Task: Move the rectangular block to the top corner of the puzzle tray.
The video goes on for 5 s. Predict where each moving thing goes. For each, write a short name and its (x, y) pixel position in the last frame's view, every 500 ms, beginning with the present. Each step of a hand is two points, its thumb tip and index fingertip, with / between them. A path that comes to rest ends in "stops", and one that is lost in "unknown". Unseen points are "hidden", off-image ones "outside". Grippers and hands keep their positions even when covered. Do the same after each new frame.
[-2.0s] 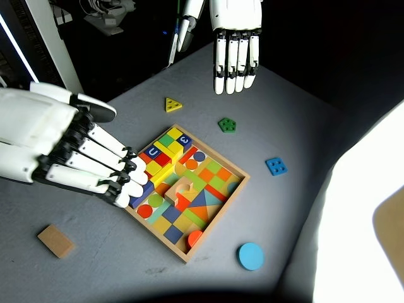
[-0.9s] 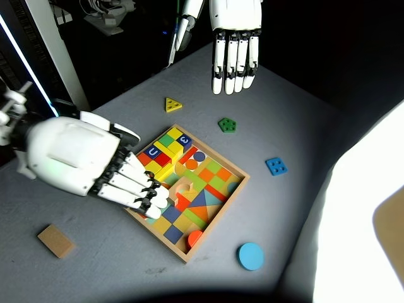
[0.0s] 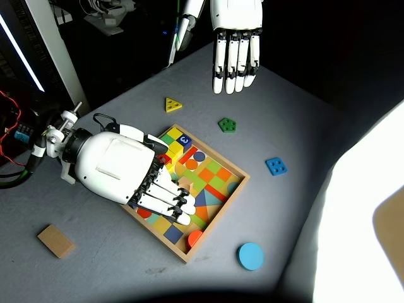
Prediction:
left robot hand: (168, 148)/(187, 194) (177, 148)/(195, 191) (174, 147)/(193, 186) (172, 147)/(192, 186) (171, 148)/(191, 186) (171, 148)/(191, 186) (172, 148)/(192, 188) (173, 146)/(192, 187) (169, 145)/(190, 184) (170, 144)/(189, 183) (169, 140)/(190, 179)

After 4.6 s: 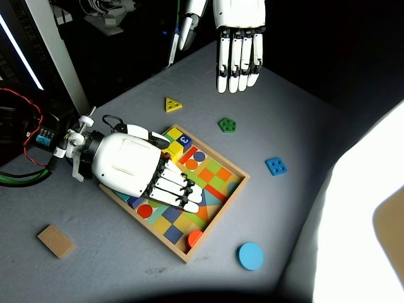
left robot hand: (170, 144)/(189, 182) (169, 139)/(190, 178) (168, 135)/(191, 176) (171, 138)/(192, 180) (172, 139)/(193, 181) (175, 142)/(196, 181) (174, 144)/(194, 182) (173, 144)/(192, 182) (171, 143)/(190, 181) (169, 144)/(189, 182) (169, 146)/(189, 183)

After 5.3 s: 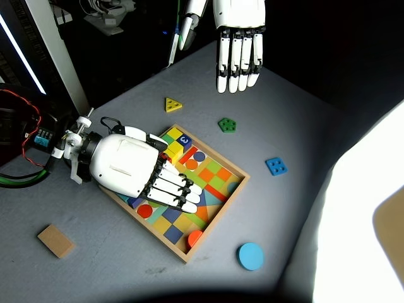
wooden arch block: hidden hidden (178, 213) (182, 220) (186, 228) hidden hidden hidden (189, 234) stops
left robot hand: (167, 146)/(188, 183) (163, 153)/(184, 190) (167, 167)/(186, 203) (171, 174)/(190, 210) (175, 181)/(195, 218) (177, 184)/(197, 221) (177, 184)/(198, 220) (175, 186)/(196, 222) (174, 189)/(195, 224) (176, 193)/(197, 229) (178, 190)/(199, 227)

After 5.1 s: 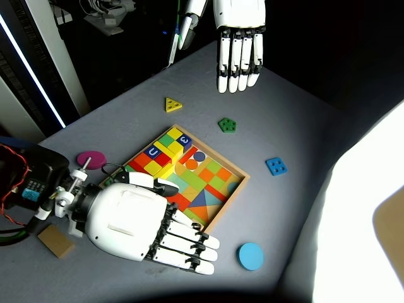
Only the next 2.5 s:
left robot hand: (179, 189)/(200, 227) (171, 188)/(193, 224) (171, 188)/(193, 224) (172, 189)/(194, 225) (164, 171)/(196, 213) (148, 146)/(165, 193)

